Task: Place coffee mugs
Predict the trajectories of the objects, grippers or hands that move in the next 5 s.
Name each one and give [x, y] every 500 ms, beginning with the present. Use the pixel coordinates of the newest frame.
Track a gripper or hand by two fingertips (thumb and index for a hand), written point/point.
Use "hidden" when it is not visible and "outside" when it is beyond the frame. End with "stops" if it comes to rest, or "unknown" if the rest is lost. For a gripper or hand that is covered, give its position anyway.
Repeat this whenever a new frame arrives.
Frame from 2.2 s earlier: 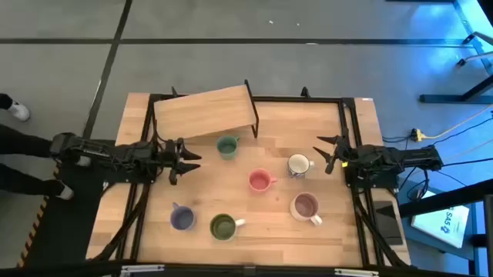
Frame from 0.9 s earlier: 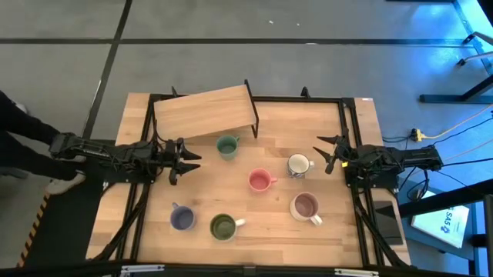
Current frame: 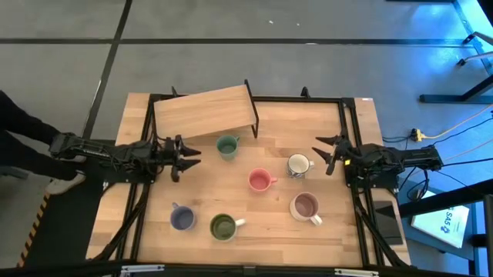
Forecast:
white mug with blue pattern: [299, 166] [299, 166] [299, 166] [299, 166] [299, 166] [299, 166] [299, 165] [301, 162] [297, 157] [279, 130] [255, 99]
robot's left gripper: [201, 152]/[201, 159] [198, 145]/[197, 151] [168, 139]/[158, 145] [171, 124]/[164, 133] [187, 136]/[180, 146] [189, 138]/[181, 149] [190, 133]/[184, 143] [191, 129]/[185, 139] stops
robot's right gripper: [312, 148]/[315, 139] [315, 141]/[318, 133] [327, 126]/[330, 118] [311, 130]/[313, 119] [313, 173]/[307, 158] [307, 183]/[300, 170] [307, 178]/[301, 165] [304, 169]/[303, 167] [302, 168]/[301, 167] [288, 140]/[288, 140] [255, 101]/[255, 101]

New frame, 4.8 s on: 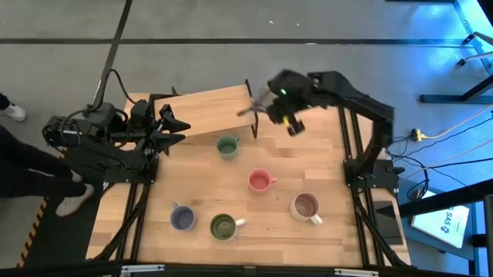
white mug with blue pattern: [263, 101] [243, 95] [243, 102] [243, 107] [243, 107] [240, 107] [236, 107] stops
robot's left gripper: [191, 127]/[186, 136] [192, 125]/[188, 134] [193, 124]/[191, 133] [193, 123]/[191, 132] [193, 122]/[191, 131] [193, 122]/[191, 131] [193, 122]/[191, 131] [200, 121]/[202, 131] [220, 114]/[223, 124] [213, 100]/[216, 110] [209, 100]/[213, 109]
robot's right gripper: [269, 111]/[269, 110] [247, 106]/[247, 106] [249, 114]/[249, 113] [249, 118]/[249, 118] [249, 118]/[249, 117] [245, 115]/[244, 113] [244, 111]/[239, 104] [248, 108]/[244, 99] [258, 111]/[254, 102] [243, 112]/[239, 103] [233, 121]/[233, 120]

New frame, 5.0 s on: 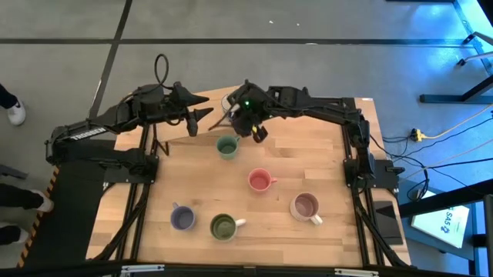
white mug with blue pattern: [233, 107] [233, 107] [232, 101] [231, 92] [231, 89] [231, 90] [232, 88] stops
robot's left gripper: [209, 100]/[213, 109] [209, 100]/[213, 109] [209, 100]/[213, 109] [209, 100]/[213, 109] [209, 100]/[213, 109] [206, 100]/[210, 108] [203, 99]/[208, 108] [202, 100]/[207, 108] [201, 102]/[206, 111] [201, 103]/[205, 111] [198, 97]/[204, 104]
robot's right gripper: [233, 121]/[233, 120] [233, 124]/[233, 124] [235, 110]/[235, 110] [236, 98]/[236, 98] [235, 96]/[235, 96] [222, 98]/[222, 98] [229, 88]/[229, 88] [230, 96]/[230, 96] [235, 88]/[234, 84] [237, 90]/[233, 83] [239, 90]/[235, 84]

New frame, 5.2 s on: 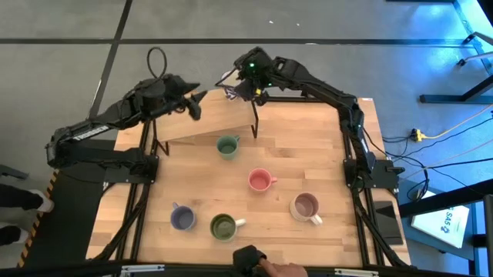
operator's hand: [260, 272]/[260, 259] [276, 275]/[278, 269] outside outside outside outside outside outside outside outside outside
robot's left gripper: [201, 83]/[208, 90] [209, 78]/[213, 82] [218, 80]/[218, 80] [225, 84]/[225, 84] [226, 87]/[226, 87] [214, 82]/[216, 85] [199, 94]/[199, 103] [195, 103]/[195, 112] stops
robot's right gripper: [241, 86]/[237, 79] [256, 75]/[253, 68] [263, 70]/[261, 61] [264, 71]/[261, 63] [264, 72]/[262, 64] [281, 109]/[278, 101] [281, 162]/[273, 151] [267, 191]/[259, 180] [270, 194]/[262, 184] [271, 194]/[264, 185] [268, 184]/[268, 184]

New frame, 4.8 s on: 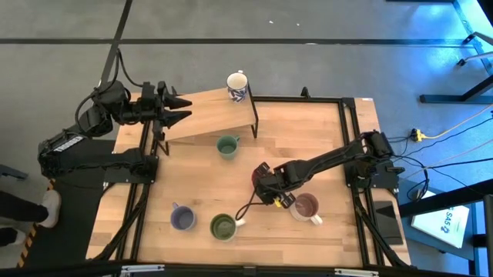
pink mug: [263, 179] [257, 163] [249, 144] [242, 125] [241, 117] [244, 116] [245, 115] [244, 115] [242, 113] [242, 110] [243, 108]
robot's left gripper: [192, 103]/[191, 112] [192, 104]/[192, 112] [191, 104]/[190, 112] [189, 96]/[191, 104] [188, 94]/[190, 101] stops
robot's right gripper: [268, 188]/[266, 186] [261, 172]/[261, 172] [242, 127]/[242, 127] [239, 120]/[239, 120] [245, 122]/[245, 122] [249, 120]/[249, 120] [252, 121]/[252, 121] [253, 120]/[252, 119] [253, 116]/[248, 110] [255, 107]/[251, 102] [256, 106]/[252, 100]

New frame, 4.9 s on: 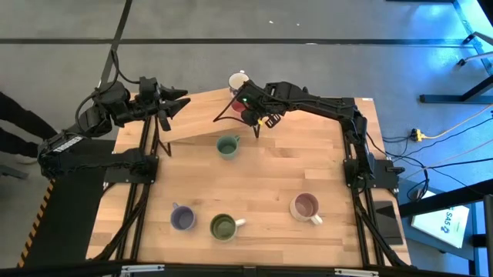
teal mug: [227, 147] [227, 147] [227, 147] [227, 147] [227, 147] [228, 147] [230, 147] [223, 143] [216, 125] [213, 121] [208, 127]
robot's left gripper: [187, 92]/[190, 99] [187, 92]/[190, 99] [190, 102]/[190, 109] [190, 105]/[191, 113] [189, 107]/[189, 115] [189, 107]/[189, 115] [189, 107]/[189, 114] [189, 107]/[189, 114] [187, 105]/[188, 113] stops
robot's right gripper: [256, 106]/[252, 100] [255, 110]/[251, 105] [254, 129]/[250, 123] [235, 158]/[227, 149] [234, 157]/[227, 149] [234, 157]/[228, 151] [237, 157]/[236, 156] [229, 154]/[228, 154] [225, 131]/[225, 131] stops

